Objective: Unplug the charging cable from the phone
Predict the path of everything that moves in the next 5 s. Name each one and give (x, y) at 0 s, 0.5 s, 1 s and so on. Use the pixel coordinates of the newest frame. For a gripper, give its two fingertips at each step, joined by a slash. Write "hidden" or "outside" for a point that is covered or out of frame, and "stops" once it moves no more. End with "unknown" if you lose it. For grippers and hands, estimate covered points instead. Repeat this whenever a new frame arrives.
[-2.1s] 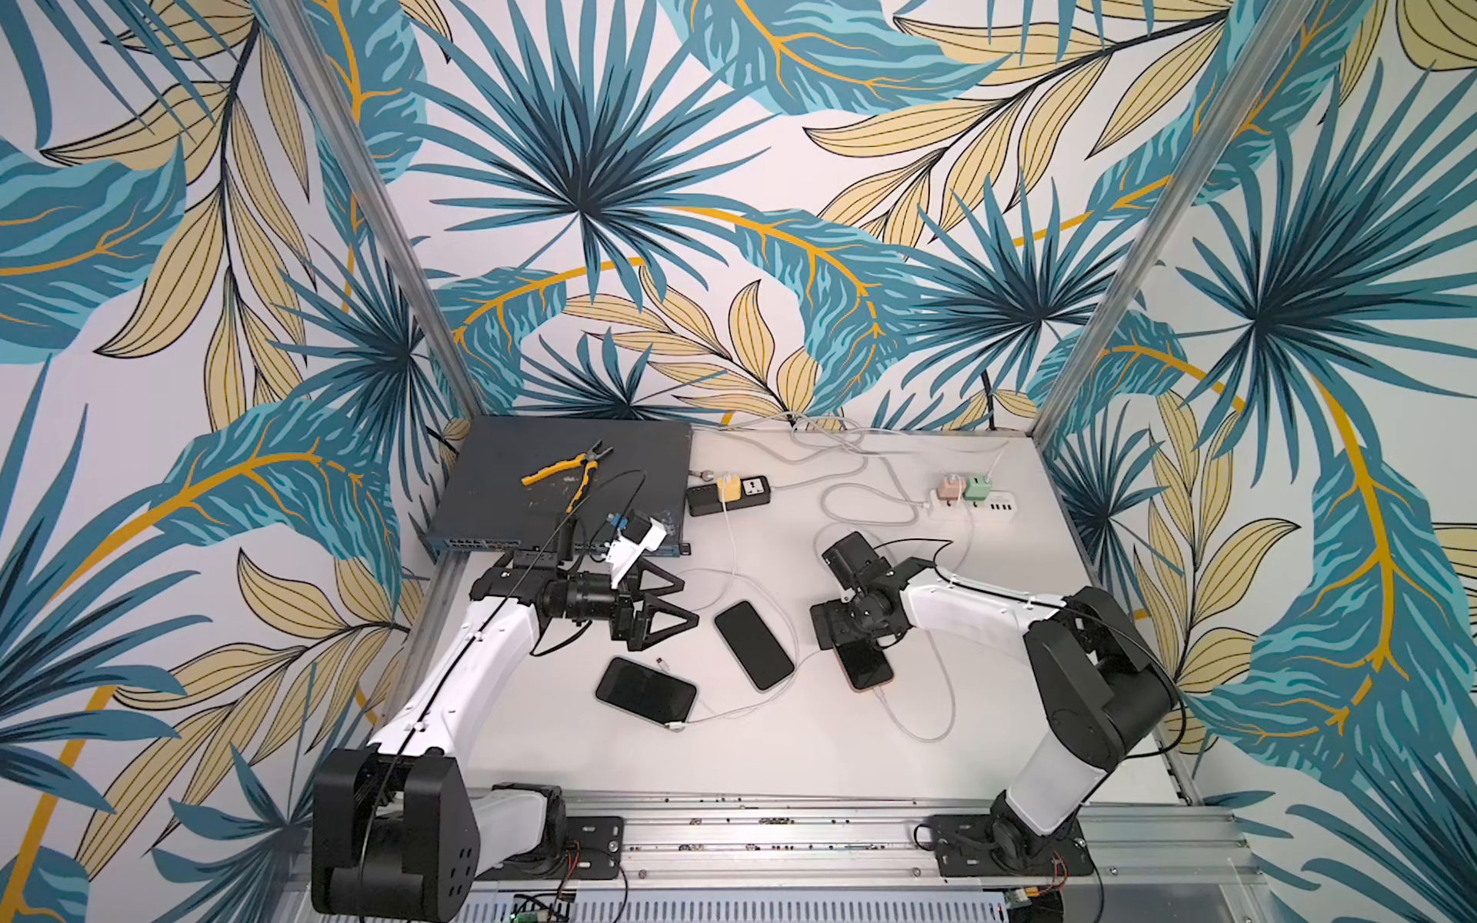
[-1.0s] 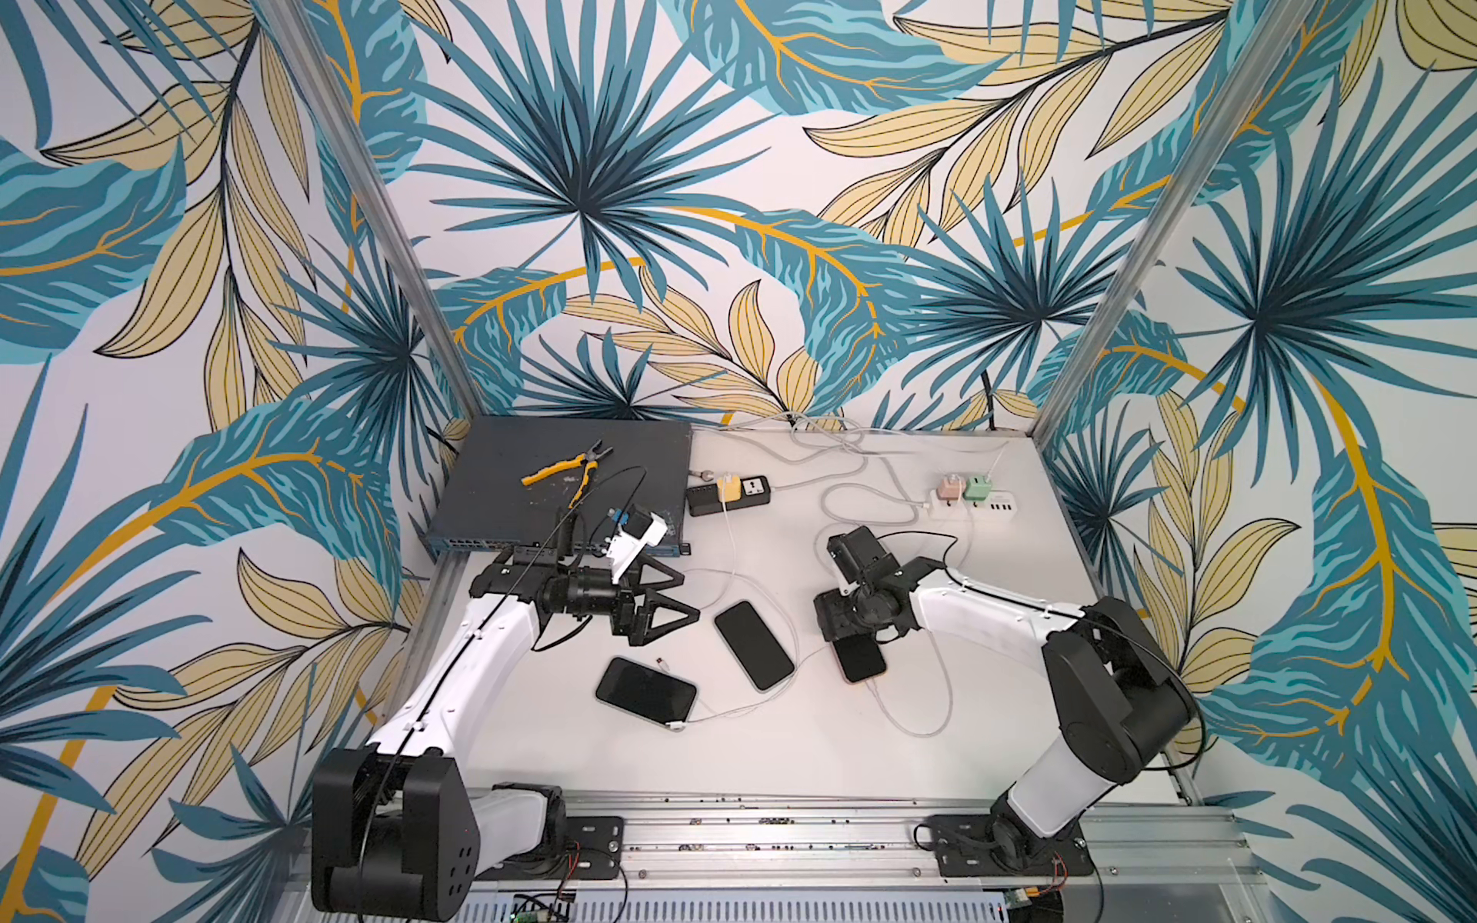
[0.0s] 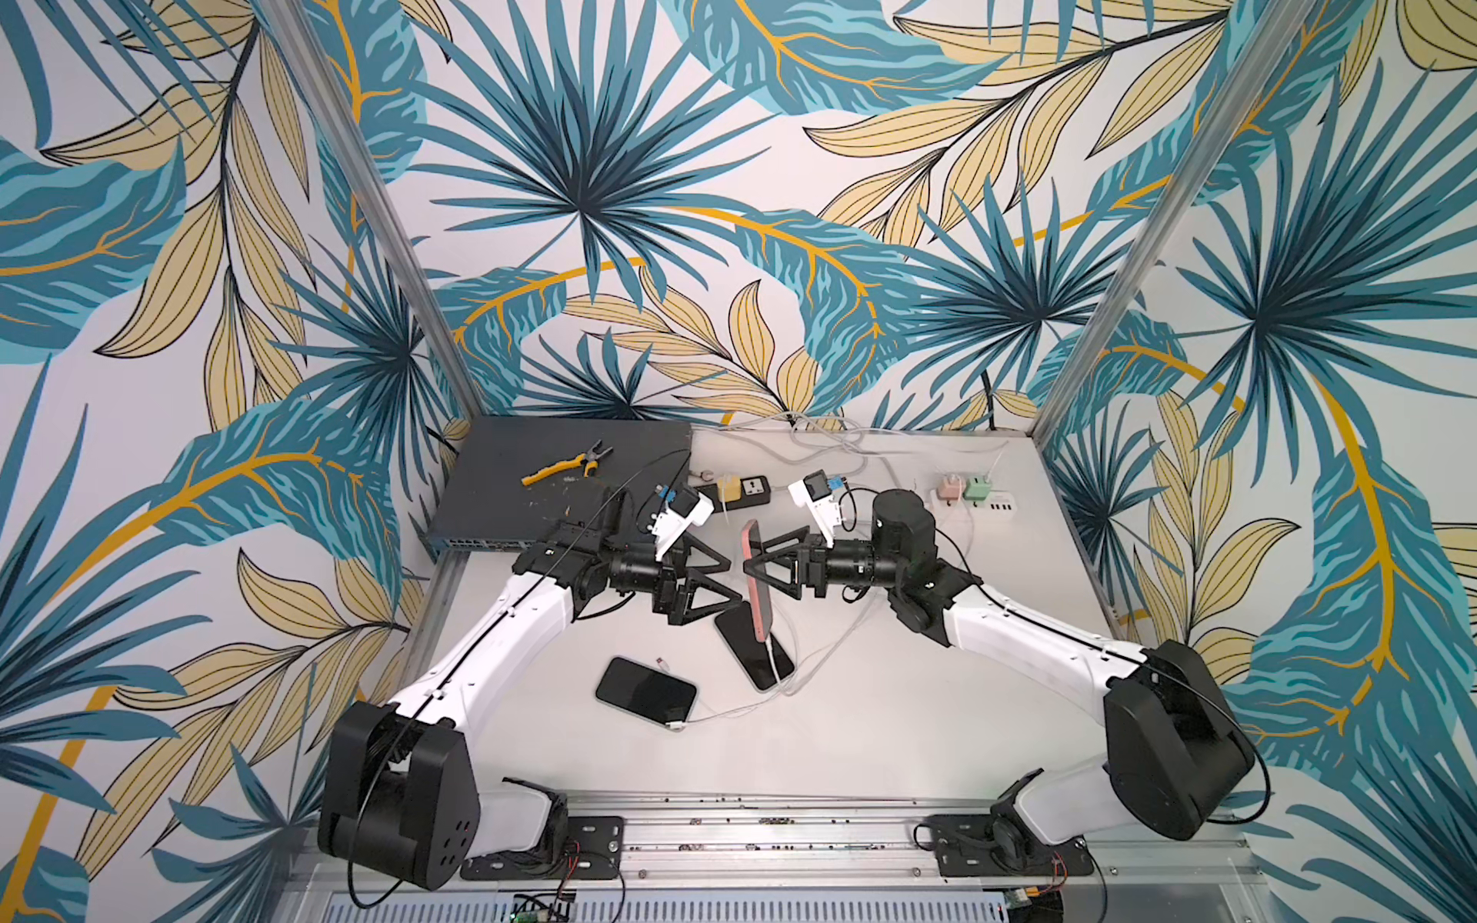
phone in pink case: (755, 586) (750, 581) (748, 580) (746, 581) (744, 583) (741, 586) (729, 573) stops
robot's left gripper: (730, 566)/(741, 600) (747, 580)/(752, 610) (754, 582)/(757, 612) (755, 586)/(757, 610) (754, 592)/(756, 614) (748, 593)/(751, 614) (733, 577)/(738, 598) stops
robot's right gripper: (745, 566)/(755, 551) (745, 562)/(745, 548) (742, 561)/(742, 546) (740, 561)/(741, 548) (740, 566)/(742, 550) (756, 581)/(763, 560) (759, 618)/(766, 596) (742, 648)/(747, 630) (735, 655)/(738, 644) stops

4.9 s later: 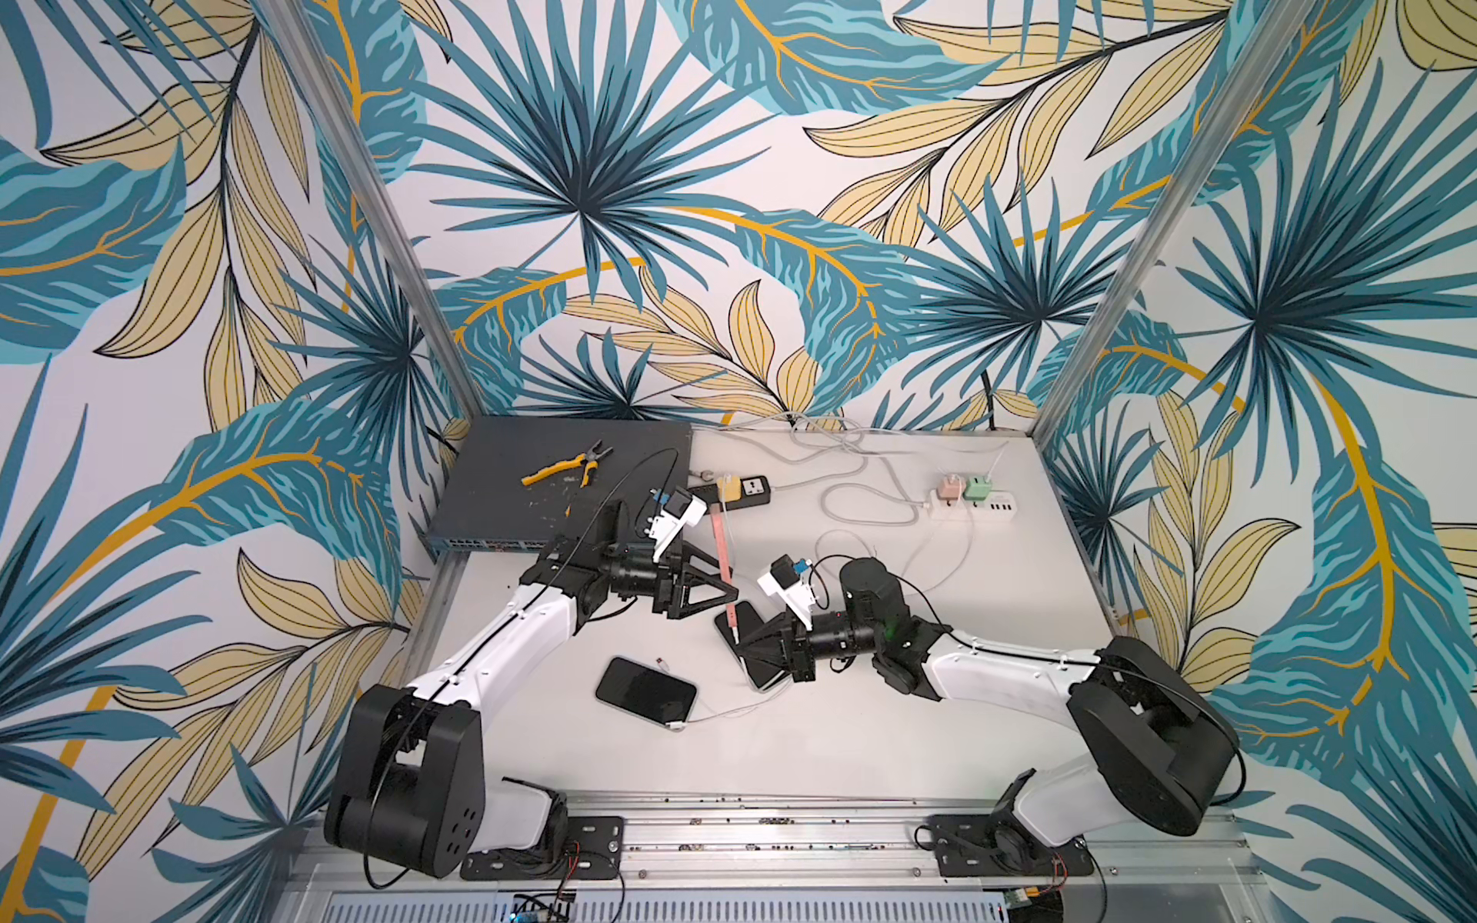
phone in pink case: (722, 568) (720, 565) (718, 561) (718, 563) (718, 565) (718, 569) (718, 575) (719, 586) (720, 593) stops
robot's left gripper: (731, 572)/(736, 592) (728, 571)/(733, 590) (725, 566)/(730, 585) (725, 566)/(730, 586) (725, 570)/(730, 589) (726, 574)/(729, 593) (726, 577)/(728, 598) (729, 593)/(731, 615) (730, 599)/(731, 622) stops
robot's right gripper: (736, 651)/(736, 649) (736, 650)/(736, 649) (739, 658)/(739, 656) (800, 602)/(802, 602) (832, 596)/(836, 595) (808, 584)/(832, 582) (766, 576)/(791, 560) (748, 582)/(757, 552) (717, 579)/(725, 548) (706, 587)/(712, 559) (706, 588)/(712, 562)

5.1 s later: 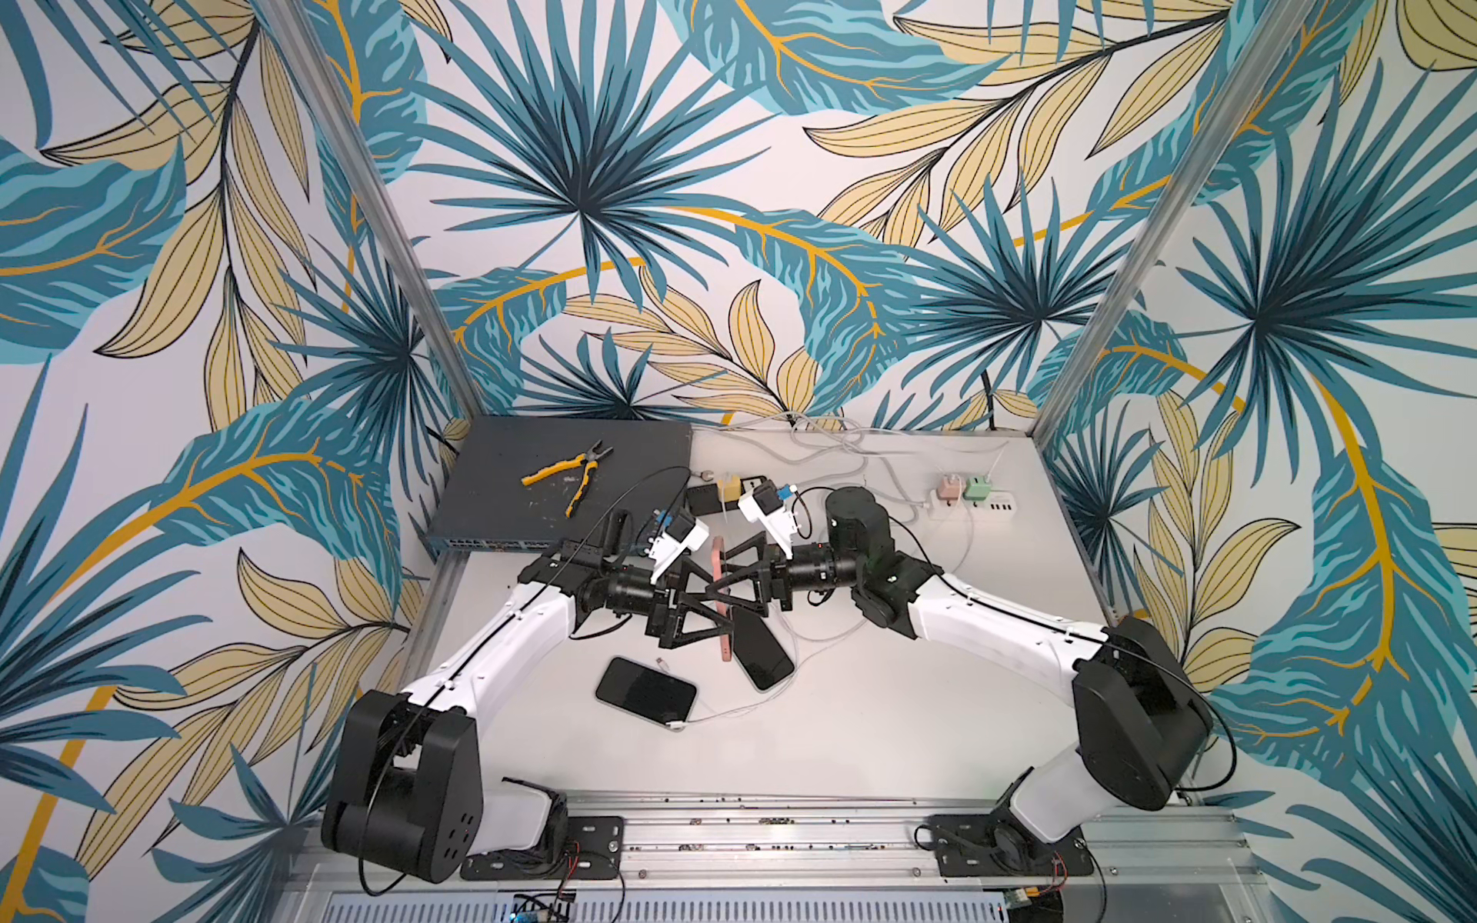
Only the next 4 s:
phone in pink case: (722, 600) (767, 614) (830, 635) (870, 652) stops
robot's left gripper: (728, 592)/(731, 625) (711, 573)/(724, 606) (706, 569)/(722, 602) (701, 565)/(720, 598) (678, 553)/(708, 583) (593, 547)/(641, 561) (555, 560)/(611, 565) (539, 561)/(598, 560) (537, 559)/(597, 557)
robot's right gripper: (707, 590)/(715, 565) (738, 599)/(767, 585) (813, 617)/(855, 610) (846, 639)/(890, 632) (838, 638)/(892, 629) (889, 560)/(943, 565) (953, 544)/(1011, 552) (966, 547)/(1024, 555) (963, 569)/(1023, 573)

